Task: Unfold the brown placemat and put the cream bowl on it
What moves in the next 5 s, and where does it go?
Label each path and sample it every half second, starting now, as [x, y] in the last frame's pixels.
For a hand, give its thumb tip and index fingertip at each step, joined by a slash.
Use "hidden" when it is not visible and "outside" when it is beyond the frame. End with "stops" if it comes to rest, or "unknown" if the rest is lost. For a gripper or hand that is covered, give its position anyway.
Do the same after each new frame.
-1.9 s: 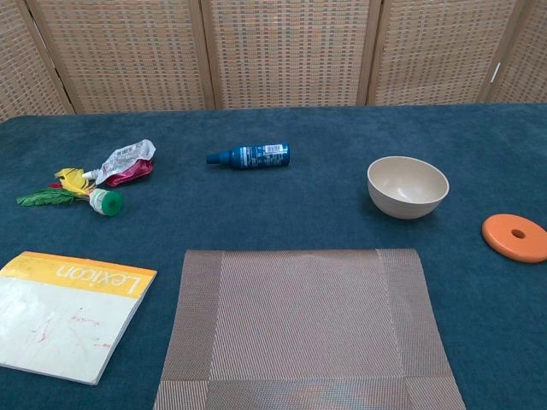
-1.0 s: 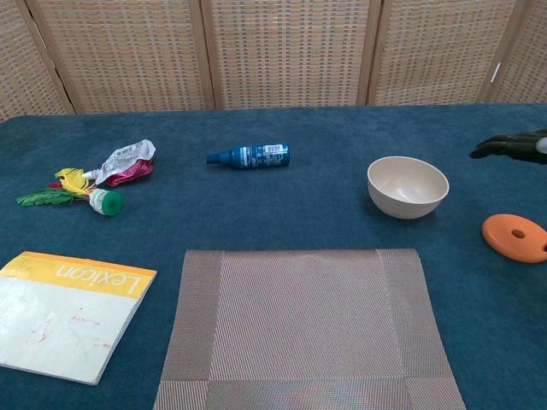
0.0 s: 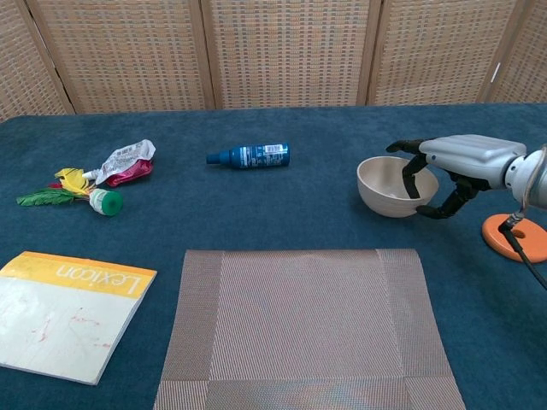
cream bowl: [397, 186] [489, 135] hidden hidden hidden hidden hidden hidden hidden hidden hidden
left robot hand: outside outside outside outside outside outside [37, 348]/[89, 284] [90, 408]/[143, 395] [115, 408]/[162, 408] [141, 408]/[185, 407] [167, 408]/[191, 408]
right robot hand: [419, 208]/[415, 196] [509, 163]/[509, 147] outside outside outside outside outside outside outside outside outside

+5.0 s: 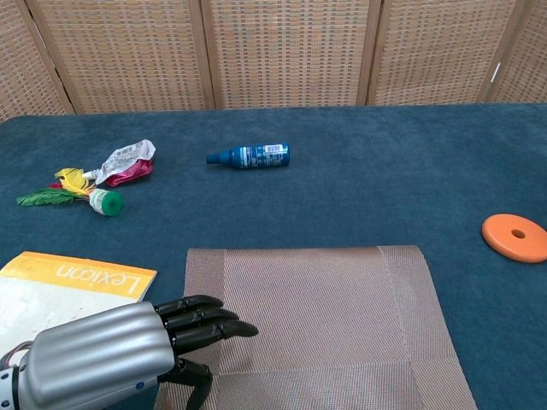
brown placemat: [311, 331] [315, 330] [307, 315] [287, 258] [240, 244] [238, 249] stops
left robot hand: [167, 408]/[191, 408] [182, 403]/[191, 406] [208, 256]/[215, 251] [169, 143]/[175, 136] [114, 123]/[118, 117] [58, 105]/[38, 34] outside outside outside outside outside
right robot hand: outside outside outside outside outside outside [503, 291]/[415, 213] [444, 326]/[359, 262] [403, 321]/[325, 267] [395, 320]/[320, 276] [389, 322]/[310, 271]

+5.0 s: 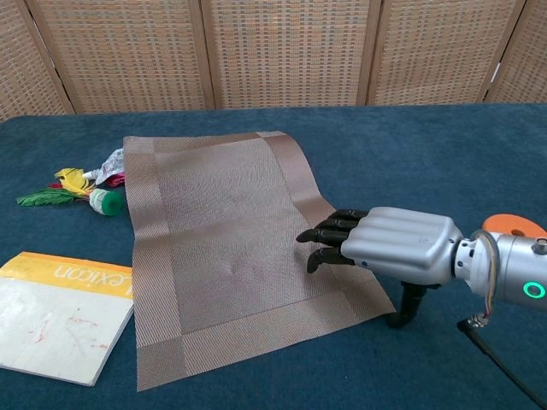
brown placemat: [240, 251] [239, 249] [235, 249] [255, 261] [346, 242] [379, 203] [368, 205] stops
left robot hand: outside outside outside outside outside outside outside [82, 210]/[125, 132] [129, 231]/[173, 166] [186, 254]/[226, 204] [211, 265]/[247, 219]
right robot hand: [389, 322]/[310, 271] [363, 307]/[300, 262] [350, 285]/[342, 285] [386, 289]/[379, 290] [466, 175]/[460, 173] [444, 122]/[437, 120] [489, 92]/[400, 51] outside outside outside outside

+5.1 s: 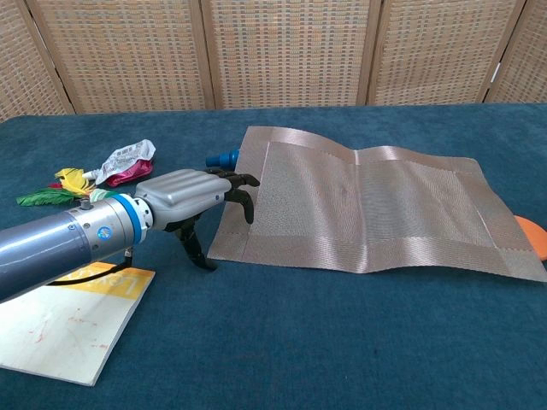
brown placemat: [368, 205] [370, 205] [374, 203] [378, 202] [375, 209] [360, 239] [334, 271] [307, 290] [291, 295] [285, 299] [281, 302]
left robot hand: [215, 267]/[250, 221] [224, 262]/[256, 222] [233, 245]/[258, 217] [243, 233]/[256, 224] [245, 246]/[250, 242] [225, 290]/[233, 287] [172, 328]/[182, 326] [127, 341]/[138, 338] [103, 344]/[115, 341] [92, 356]/[124, 339] [61, 343]/[149, 259]

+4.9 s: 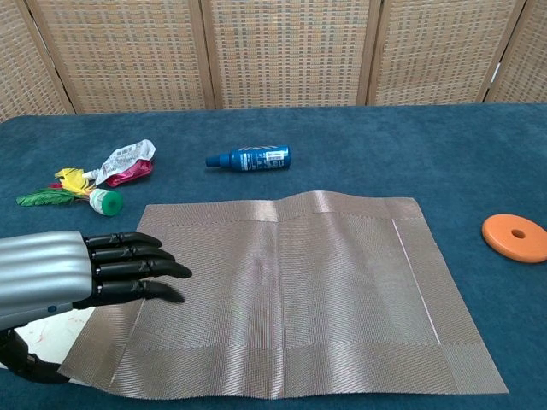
cream bowl: hidden hidden hidden hidden hidden [545, 147] [404, 182] [314, 224] [291, 250] [277, 266] [278, 266]
left robot hand: [68, 374]/[181, 300] [32, 220]/[21, 97] outside outside outside outside outside outside outside outside outside
right robot hand: outside outside outside outside outside outside [438, 218]/[442, 201] [353, 255]/[343, 233] [342, 287]/[283, 234] [365, 281]/[268, 204] [411, 243]/[301, 160]

